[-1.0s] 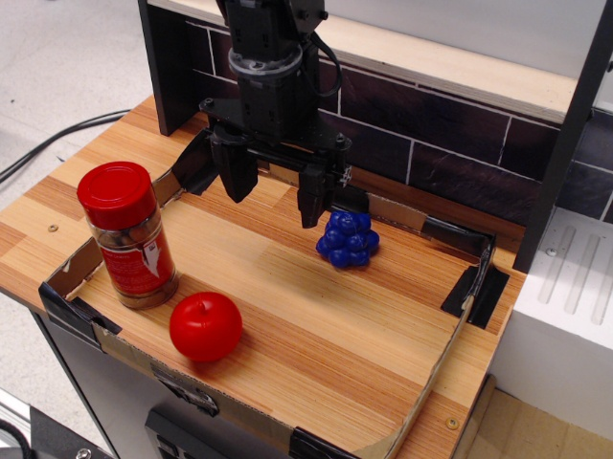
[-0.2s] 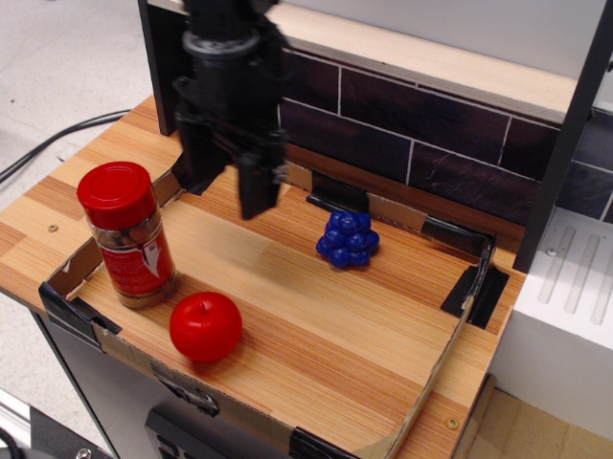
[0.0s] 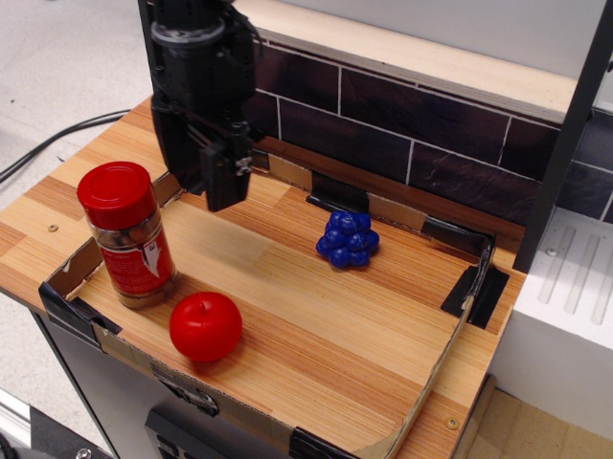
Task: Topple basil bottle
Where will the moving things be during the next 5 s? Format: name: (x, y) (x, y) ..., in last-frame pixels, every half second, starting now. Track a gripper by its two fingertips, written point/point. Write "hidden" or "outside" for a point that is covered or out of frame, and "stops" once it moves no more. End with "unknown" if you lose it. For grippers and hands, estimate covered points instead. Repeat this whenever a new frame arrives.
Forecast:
basil bottle with red cap and label: (128, 236) (128, 236) (117, 245) (110, 242) (101, 241) (94, 243) (89, 236) (139, 231) (161, 246) (180, 236) (182, 234)
black robot gripper: (187, 188)/(224, 208) (156, 180)/(191, 208) (127, 187)/(164, 219) (104, 180)/(135, 215) (86, 177)/(108, 213) (75, 195)/(96, 232) (64, 186)/(102, 214) (137, 178)/(189, 208) (186, 201)/(238, 232) (194, 187)/(254, 213) (191, 163)/(251, 183)

